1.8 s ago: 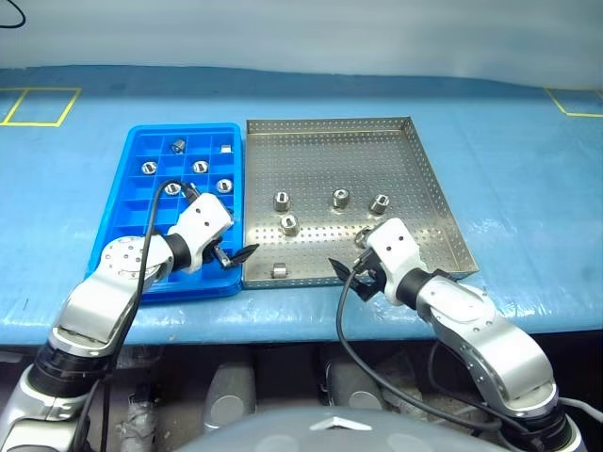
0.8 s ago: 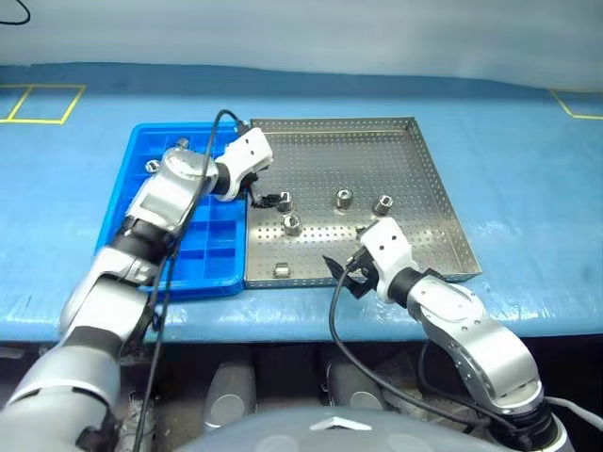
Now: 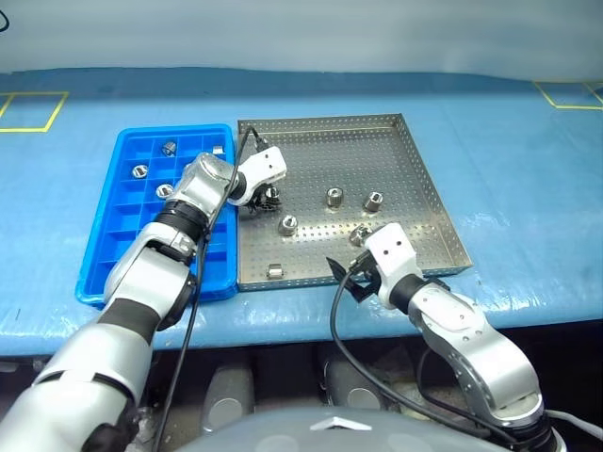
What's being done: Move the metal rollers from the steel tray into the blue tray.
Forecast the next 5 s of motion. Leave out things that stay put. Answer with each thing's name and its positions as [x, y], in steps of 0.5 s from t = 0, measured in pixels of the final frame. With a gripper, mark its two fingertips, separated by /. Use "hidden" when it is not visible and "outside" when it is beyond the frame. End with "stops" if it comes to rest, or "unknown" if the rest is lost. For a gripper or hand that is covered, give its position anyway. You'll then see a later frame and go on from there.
metal roller: [271, 197] [201, 148] hidden hidden hidden [142, 214] [139, 214] [135, 215] [131, 216] [151, 205] [156, 202]
metal roller: [287, 225] [285, 226] [298, 226] [303, 226] [301, 224] [296, 225] [282, 215] [257, 189] [231, 162] [185, 206] [175, 233]
metal roller: [275, 271] [277, 270] [286, 269] [290, 269] [287, 269] [284, 270] [280, 271] [278, 271] [276, 271] [286, 269] [289, 269]
metal roller: [334, 197] [337, 198] [351, 201] [355, 202] [351, 202] [346, 200] [340, 199] [338, 199] [336, 198] [350, 200] [354, 201]
metal roller: [373, 202] [376, 202] [389, 208] [394, 210] [390, 208] [385, 206] [380, 204] [377, 203] [375, 203] [389, 207] [393, 209]
metal roller: [360, 235] [362, 236] [375, 240] [379, 242] [376, 240] hidden hidden hidden hidden [382, 242] [378, 241]
left gripper: [269, 191]/[276, 204] [196, 144]/[211, 153] [159, 174]/[174, 178] [141, 192]/[163, 193] [168, 166]/[201, 170] [241, 187]/[265, 209] [275, 207]/[290, 233] [251, 182]/[268, 199] [227, 157]/[246, 165] [178, 202]/[197, 205] [185, 225]/[199, 230]
right gripper: [326, 257]/[364, 233] [311, 249]/[347, 225] [290, 252]/[322, 223] [279, 255]/[310, 223] [284, 252]/[316, 222] [292, 249]/[326, 221] [297, 247]/[333, 221] [296, 247]/[331, 219] [294, 246]/[329, 218] [282, 250]/[315, 219] [283, 252]/[315, 222]

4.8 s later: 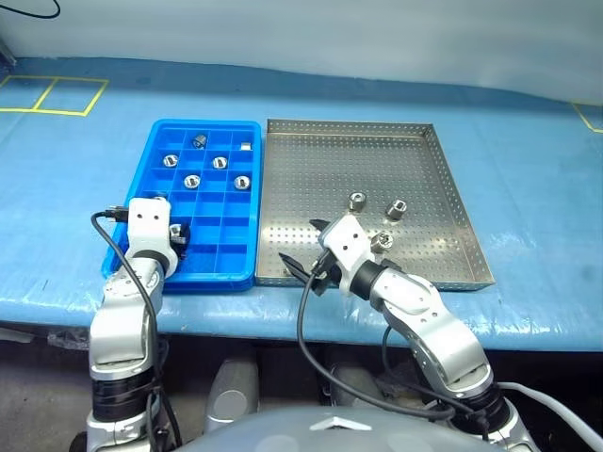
metal roller: [161, 200] [149, 206] [137, 213] [127, 219] [124, 221] [116, 223] [119, 222] [140, 212] [161, 202] [164, 201] [158, 202]
metal roller: [291, 268] [285, 270] [278, 271] [273, 272] [271, 273] hidden [297, 250] hidden hidden [143, 257] [141, 261]
metal roller: [357, 202] [348, 200] [340, 198] [332, 197] [328, 197] [323, 196] [325, 196] [342, 200] [358, 204] [361, 204] hidden
metal roller: [397, 210] [388, 207] [379, 203] [372, 200] [368, 199] [361, 198] [363, 199] [381, 205] [398, 212] stops
metal roller: [382, 242] [374, 240] [365, 237] [358, 235] [355, 234] [350, 233] [353, 234] [367, 239] [382, 244] [384, 245] hidden
left gripper: [166, 224]/[187, 225] [214, 227]/[216, 238] [263, 230]/[245, 251] [301, 236]/[266, 263] [299, 255]/[259, 272] [298, 265]/[266, 272] [290, 245]/[276, 257] [217, 245]/[218, 252] [145, 245]/[160, 248] [143, 236]/[173, 238] [210, 197]/[254, 205]
right gripper: [278, 252]/[309, 220] [291, 252]/[325, 223] [305, 252]/[341, 226] [315, 251]/[353, 228] [314, 247]/[353, 225] [316, 247]/[356, 226] [311, 247]/[349, 225] [287, 258]/[319, 228] [264, 270]/[289, 231] [269, 260]/[295, 224] [308, 208]/[345, 192]

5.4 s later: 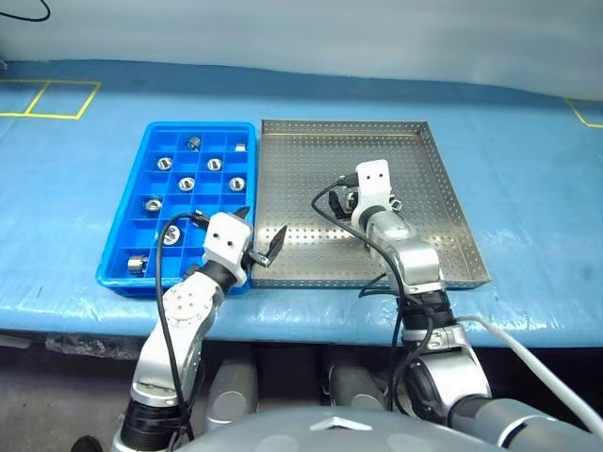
metal roller: [153, 205] [151, 207] [144, 209] [165, 200] [187, 190] [225, 179] [240, 175] [242, 175] [234, 177] [212, 182] [178, 194]
metal roller: [171, 235] [169, 236] [162, 239] [181, 230] [199, 221] [235, 210] [248, 206] [248, 207] [242, 208] [224, 212] [194, 223]
metal roller: [138, 265] [136, 266] [129, 270] [147, 257] [165, 246] [201, 229] [214, 223] [214, 223] [207, 227] [188, 236] [158, 252]
metal roller: [352, 201] [351, 200] [320, 181] [252, 184] [232, 187] [242, 185] [255, 174] [276, 175] [276, 188] [261, 193] [232, 200]
metal roller: [393, 206] [391, 206] [385, 205] [405, 214] [428, 223] [465, 246] [482, 255] [482, 255] [482, 255] hidden hidden
metal roller: hidden hidden hidden [388, 247] [407, 256] [439, 276] [453, 285] [453, 285] [446, 280] [428, 267] [400, 251]
left gripper: [249, 206]/[287, 225] [253, 220]/[290, 238] [229, 221]/[269, 233] [186, 227]/[231, 231] [167, 238]/[214, 240] [157, 246]/[206, 243] [168, 235]/[215, 235] [174, 232]/[220, 234] [183, 227]/[228, 231] [201, 216]/[244, 223] [219, 210]/[259, 221]
right gripper: [331, 191]/[365, 188] [339, 194]/[361, 194] [310, 177]/[331, 176] [243, 185]/[260, 177] [223, 191]/[241, 181] [234, 189]/[251, 179] [246, 178]/[264, 169] [264, 177]/[285, 167] [299, 182]/[323, 175] [372, 179]/[403, 175] [407, 183]/[440, 183]

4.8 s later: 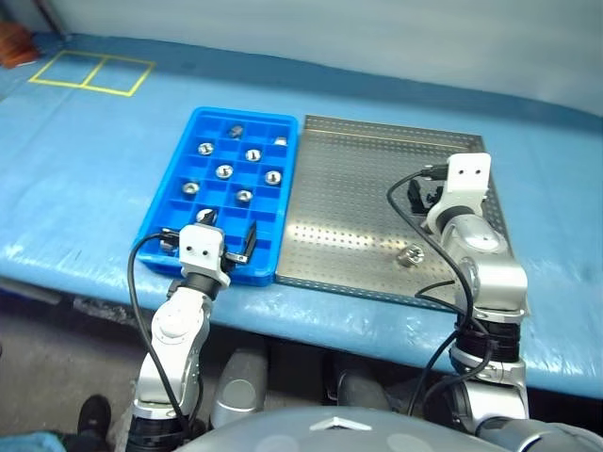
metal roller: [190, 188] [159, 202] [146, 208] [146, 209] [151, 206] [166, 199] [174, 196] [181, 193] [171, 197] [148, 207] [145, 208]
metal roller: [205, 218] [177, 231] [167, 235] [167, 236] [172, 234] [184, 227] [191, 224] [197, 221] [188, 225] [168, 234] [165, 236]
metal roller: [169, 245] [142, 262] [131, 268] [131, 268] [136, 265] [146, 256] hidden hidden [150, 254] [132, 267] [129, 269]
metal roller: [244, 197] [215, 205] [204, 208] [204, 208] [208, 207] [221, 202] [229, 200] [235, 199] [225, 201] [206, 207] [203, 208]
metal roller: hidden [385, 206] [387, 206] [387, 205] [337, 188] [280, 184] [266, 205] [254, 222] [247, 232] hidden hidden
metal roller: [411, 256] [383, 244] [373, 239] [372, 239] hidden hidden hidden [400, 250] hidden [371, 240] [374, 239]
left gripper: [215, 210]/[255, 220] [224, 210]/[263, 221] [230, 210]/[269, 221] [233, 209]/[271, 221] [207, 212]/[249, 219] [172, 219]/[216, 223] [168, 223]/[214, 225] [170, 223]/[216, 224] [193, 213]/[235, 219] [218, 208]/[258, 218] [223, 206]/[264, 217]
right gripper: [413, 180]/[445, 181] [399, 189]/[432, 188] [380, 192]/[413, 191] [374, 196]/[398, 197] [325, 182]/[345, 181] [268, 183]/[287, 175] [254, 206]/[274, 196] [238, 223]/[264, 208] [315, 214]/[345, 203] [346, 233]/[376, 220] [357, 240]/[383, 230]

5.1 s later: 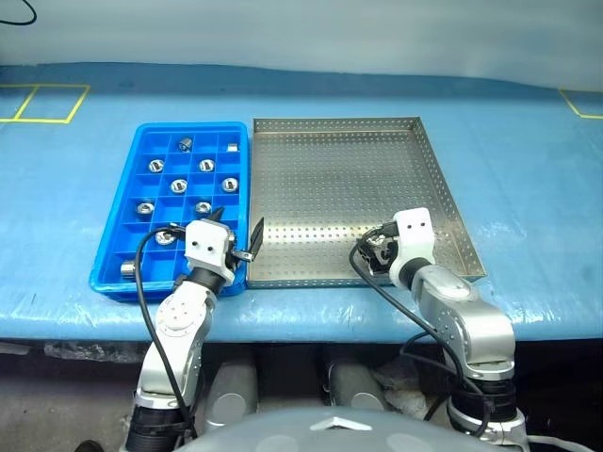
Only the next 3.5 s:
metal roller: [145, 208] [153, 204] [161, 200] [202, 186] [233, 178] [239, 177] [201, 187] [148, 207]
metal roller: [165, 236] [173, 233] [180, 229] [216, 216] [244, 208] [248, 207] [215, 216] [167, 236]
metal roller: [129, 269] hidden hidden [198, 230] [207, 226] [212, 225] hidden [122, 275]
metal roller: [204, 208] [210, 206] [217, 203] [254, 197] [282, 193] [287, 193] [253, 196] hidden
metal roller: hidden hidden [243, 234] [274, 229] hidden hidden [266, 231] [230, 239]
metal roller: [375, 238] [333, 220] [292, 201] [250, 222] [250, 233] [265, 242] [236, 252] hidden
left gripper: [223, 206]/[264, 217] [195, 213]/[239, 220] [167, 221]/[215, 224] [136, 240]/[187, 239] [135, 237]/[186, 235] [149, 224]/[200, 225] [162, 195]/[210, 202] [197, 180]/[240, 192]
right gripper: [359, 240]/[383, 231] [318, 222]/[342, 212] [278, 203]/[300, 194] [239, 227]/[260, 215] [239, 240]/[260, 226] [250, 241]/[276, 219] [288, 226]/[322, 206] [329, 224]/[369, 212]

